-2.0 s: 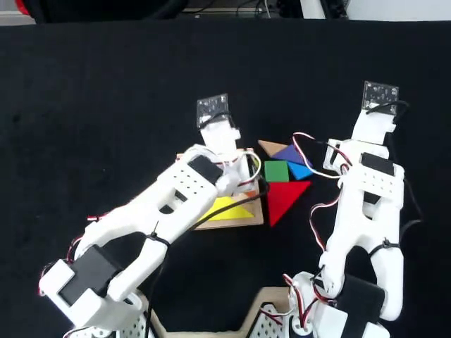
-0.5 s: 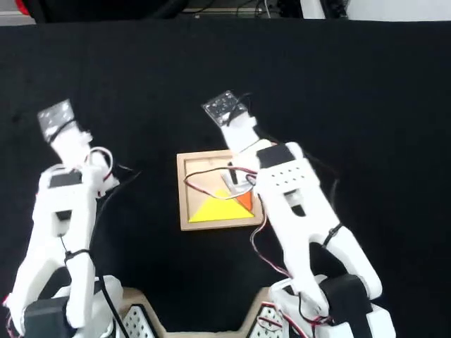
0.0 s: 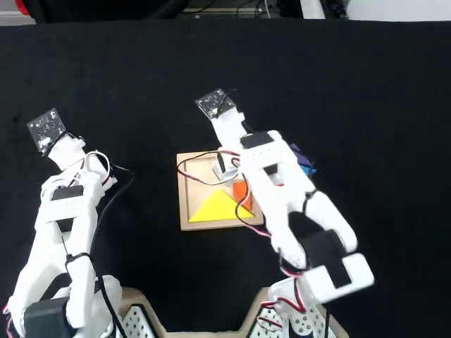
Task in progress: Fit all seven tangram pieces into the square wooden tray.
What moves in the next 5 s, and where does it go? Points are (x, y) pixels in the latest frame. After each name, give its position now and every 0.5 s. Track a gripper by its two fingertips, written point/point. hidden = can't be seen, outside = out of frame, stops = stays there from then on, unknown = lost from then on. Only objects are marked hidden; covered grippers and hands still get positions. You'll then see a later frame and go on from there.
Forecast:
purple triangle: (292, 155) (292, 155) (292, 155) hidden (292, 154) (291, 153) (291, 152) (289, 144) (240, 138) (229, 137) (229, 137)
small tan triangle: hidden hidden hidden hidden (271, 147) (270, 145) (268, 143) (257, 133) (255, 132) (255, 132) hidden
right gripper: (240, 180)/(247, 177) (241, 179)/(249, 175) (252, 182)/(260, 177) (278, 171)/(286, 168) (295, 162)/(303, 159) (296, 162)/(302, 156) (297, 161)/(302, 153) (294, 150)/(300, 143) (274, 141)/(280, 132) (256, 141)/(264, 128) (237, 147)/(244, 131)

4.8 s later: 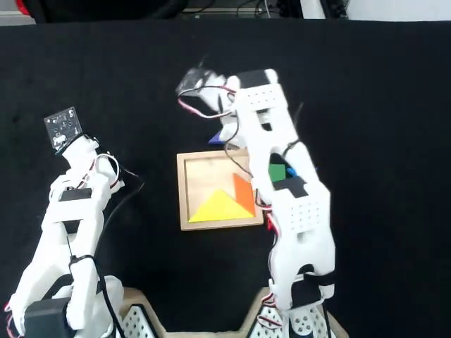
right gripper: (239, 146)/(247, 131) (234, 149)/(239, 130) (233, 146)/(235, 127) (232, 146)/(234, 127) (232, 146)/(234, 128) (232, 145)/(234, 129) (233, 139)/(235, 124) (233, 132)/(235, 115) (232, 143)/(235, 125) stops

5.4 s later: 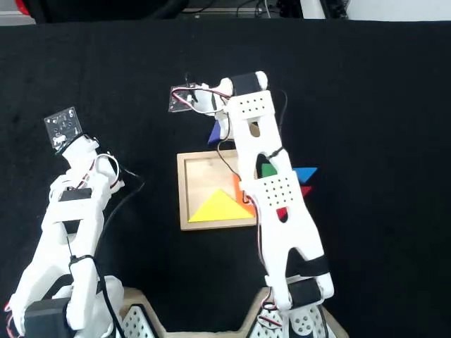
purple triangle: (225, 132) (223, 132) (223, 132) (223, 133) hidden hidden hidden (248, 162) (242, 167) stops
right gripper: (231, 137)/(233, 125) (228, 139)/(226, 126) (227, 140)/(225, 127) (227, 141)/(224, 127) (232, 140)/(233, 129) (237, 140)/(242, 130) (242, 139)/(252, 131) (242, 163)/(252, 155) (236, 168)/(246, 160) stops

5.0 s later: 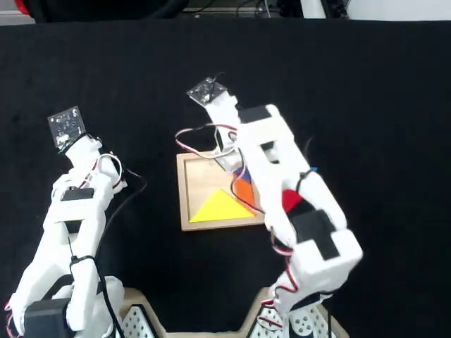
right gripper: (235, 169)/(245, 161) (228, 181)/(239, 173) (230, 178)/(240, 170) (251, 170)/(262, 163) (283, 168)/(297, 166) (262, 148)/(276, 142) (252, 140)/(266, 131) (251, 138)/(263, 129) (252, 137)/(262, 129) (252, 136)/(262, 128) (253, 132)/(263, 125)

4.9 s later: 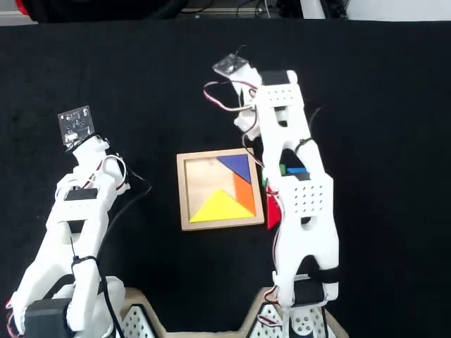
right gripper: (252, 134)/(262, 126) (255, 126)/(266, 120) (251, 166)/(264, 162) (248, 187)/(260, 185) (235, 187)/(247, 186) (223, 187)/(235, 187) (221, 187)/(236, 189) (218, 183)/(231, 182) (216, 184)/(227, 183) (243, 186)/(252, 181) (277, 188)/(283, 178)

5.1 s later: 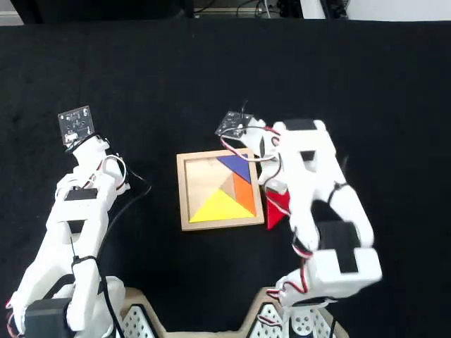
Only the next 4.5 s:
green square: hidden hidden (273, 173) (273, 170) (273, 168) (272, 168) (270, 166) stops
right gripper: (283, 188)/(290, 177) (284, 185)/(288, 174) (284, 183)/(287, 171) (284, 184)/(285, 168) (282, 183)/(281, 161) (277, 180)/(276, 156) (275, 177)/(273, 153) (273, 177)/(270, 154) stops

